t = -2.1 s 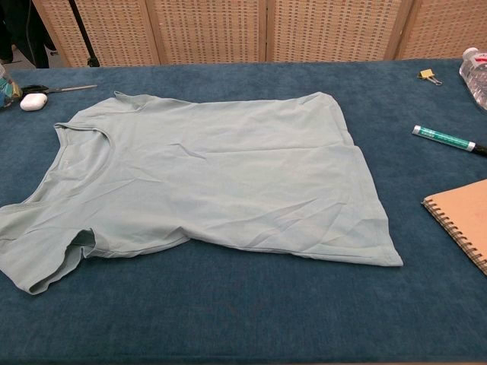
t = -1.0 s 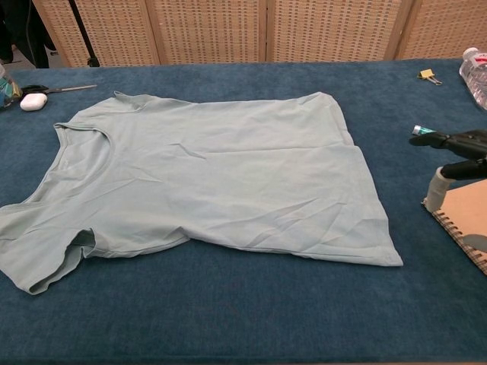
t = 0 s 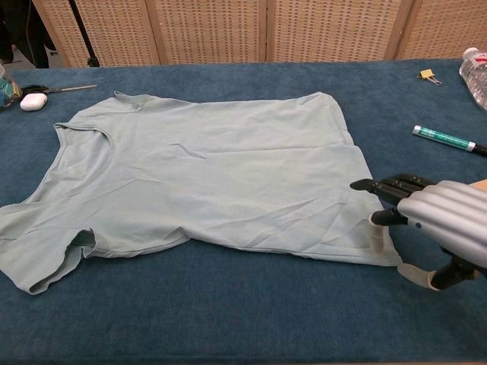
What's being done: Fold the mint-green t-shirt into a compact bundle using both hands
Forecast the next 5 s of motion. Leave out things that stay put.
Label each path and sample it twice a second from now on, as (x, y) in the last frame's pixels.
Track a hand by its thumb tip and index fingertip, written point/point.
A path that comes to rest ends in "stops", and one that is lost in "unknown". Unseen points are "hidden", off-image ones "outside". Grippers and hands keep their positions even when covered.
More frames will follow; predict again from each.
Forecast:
left robot hand: outside outside outside outside outside outside (9, 292)/(35, 245) (26, 294)/(47, 256) (32, 285)/(45, 261) (31, 269)/(46, 258) (26, 264)/(37, 260)
right robot hand: (399, 268)/(377, 251) (390, 267)/(370, 252) (383, 259)/(369, 251) (380, 246)/(369, 241) (390, 239)/(380, 234) (398, 236)/(389, 231) (400, 233)/(391, 227) (401, 230)/(393, 225) stops

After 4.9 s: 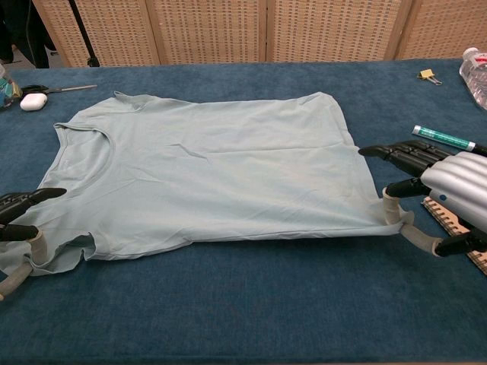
mint-green t-shirt: (199, 176) (198, 179) (196, 194) (194, 232) (193, 261) (193, 247) (192, 204) (196, 195) (196, 189) stops
left robot hand: (30, 266)/(40, 262) (14, 258)/(23, 255) (0, 260)/(0, 255) (0, 283)/(0, 278) outside outside (14, 134)/(26, 132) (59, 125)/(68, 124) (66, 121)/(75, 119) stops
right robot hand: (402, 228)/(393, 223) (402, 235)/(392, 230) (398, 263)/(386, 258) (419, 322)/(403, 320) (442, 351)/(424, 350) (430, 283)/(415, 280) (398, 167)/(389, 160) (368, 161)/(362, 157) (368, 155)/(362, 151) (370, 157)/(364, 153) (375, 147)/(349, 116)

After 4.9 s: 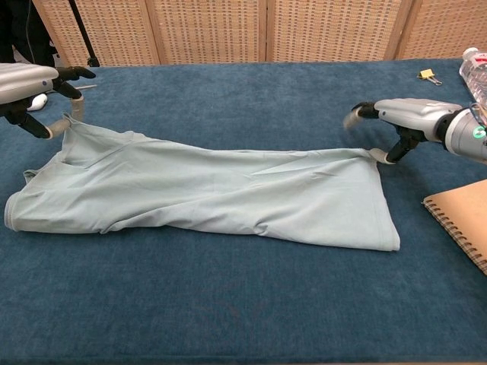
left robot hand: (68, 122)/(77, 120) (69, 120)/(78, 119) (69, 120)/(78, 119) (69, 135)/(87, 112) (64, 146)/(90, 102) (30, 154)/(72, 104) (27, 176)/(67, 140) (32, 183)/(61, 160) (30, 182)/(56, 165) (27, 182)/(52, 166) (34, 177)/(49, 167)
right robot hand: (371, 152)/(346, 126) (390, 128)/(362, 75) (471, 40)/(468, 0) outside outside outside outside outside outside outside outside

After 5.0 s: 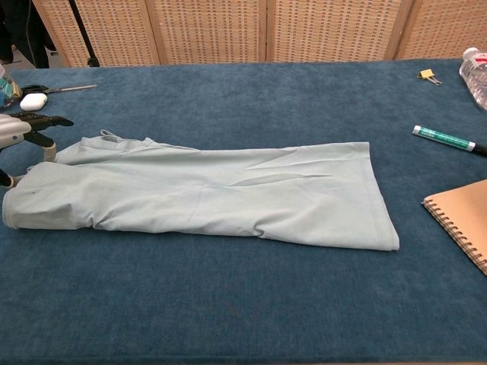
mint-green t-shirt: (198, 190) (198, 190) (197, 190) (138, 184) (79, 179) (42, 177) (52, 175) (73, 168) (100, 171) (114, 176) (116, 177)
left robot hand: (34, 177)/(49, 167) (37, 171)/(48, 165) (35, 167)/(46, 162) outside outside outside outside (55, 86)/(70, 81) (96, 105)/(109, 101) (147, 130)/(158, 126) (175, 145)/(185, 140)

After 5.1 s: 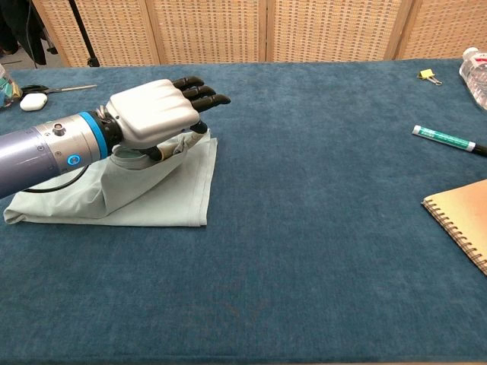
left robot hand: (180, 147)/(189, 142) (187, 151)/(230, 123) (181, 146)/(228, 86) (130, 150)/(176, 88) (145, 167)/(196, 107) (166, 184)/(223, 128) (168, 187)/(225, 134) (162, 174)/(210, 111) (131, 146)/(173, 77) (81, 129)/(109, 65) (73, 143)/(98, 87)

